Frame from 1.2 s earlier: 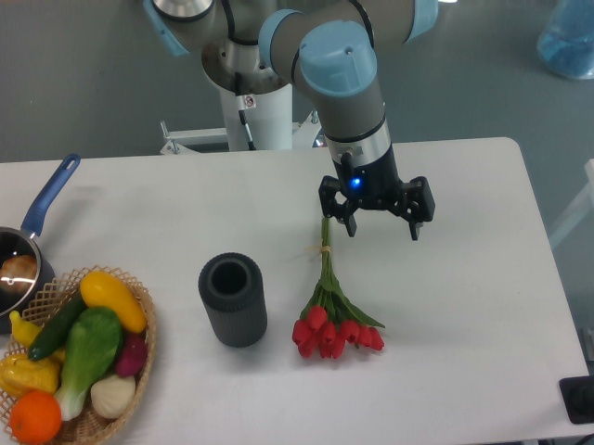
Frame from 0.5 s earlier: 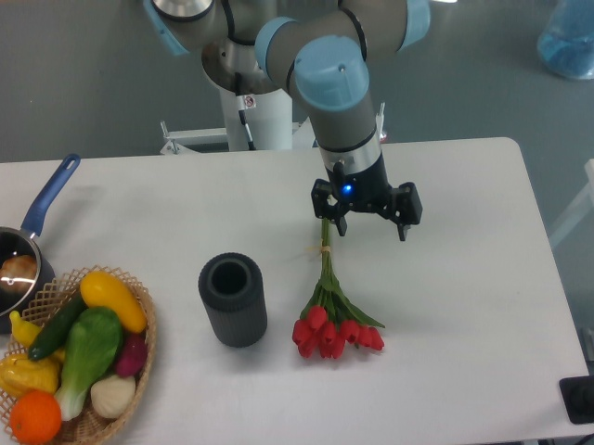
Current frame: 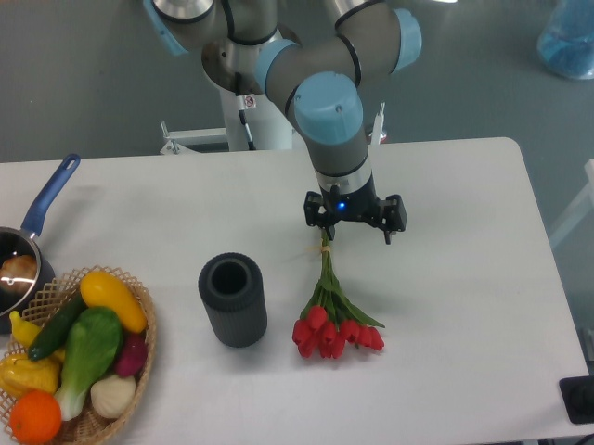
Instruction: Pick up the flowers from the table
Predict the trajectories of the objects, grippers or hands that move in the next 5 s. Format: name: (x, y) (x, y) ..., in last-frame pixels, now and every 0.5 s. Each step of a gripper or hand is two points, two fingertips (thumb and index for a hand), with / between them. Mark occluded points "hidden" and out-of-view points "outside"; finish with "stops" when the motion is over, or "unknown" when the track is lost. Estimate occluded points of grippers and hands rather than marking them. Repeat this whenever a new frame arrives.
red tulip bouquet: (333, 311) (333, 311) (333, 311) (333, 311) (333, 311) (333, 311) (333, 311) (332, 310) (327, 309) (343, 308) (397, 307)
human hand: outside outside outside outside outside outside outside (218, 443)/(238, 417) (212, 397)/(257, 372) (207, 345)/(269, 324) (205, 346)/(266, 323)
gripper: (386, 240)/(334, 237) (366, 243)/(319, 234) (355, 253)/(309, 244) (356, 260)/(310, 251) (359, 261)/(313, 253) (354, 268)/(308, 259) (342, 271)/(308, 263) (339, 273)/(313, 267) (333, 272)/(320, 269) (335, 270)/(326, 268) (401, 264)/(391, 262)

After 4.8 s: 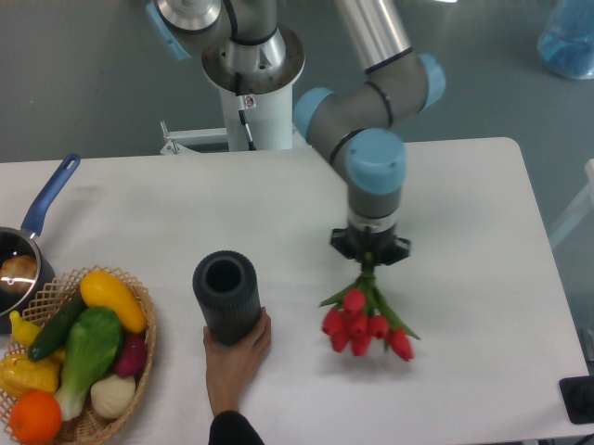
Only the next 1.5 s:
red tulip bouquet: (367, 308) (442, 303) (461, 294) (458, 288)
dark ribbed cylindrical vase: (227, 298) (224, 318) stops
human hand: (206, 328)/(264, 309) (203, 371)/(268, 342) outside outside
gripper: (372, 267)/(362, 265) (449, 262)/(437, 262) (450, 261)/(436, 259) (448, 257)/(434, 256)

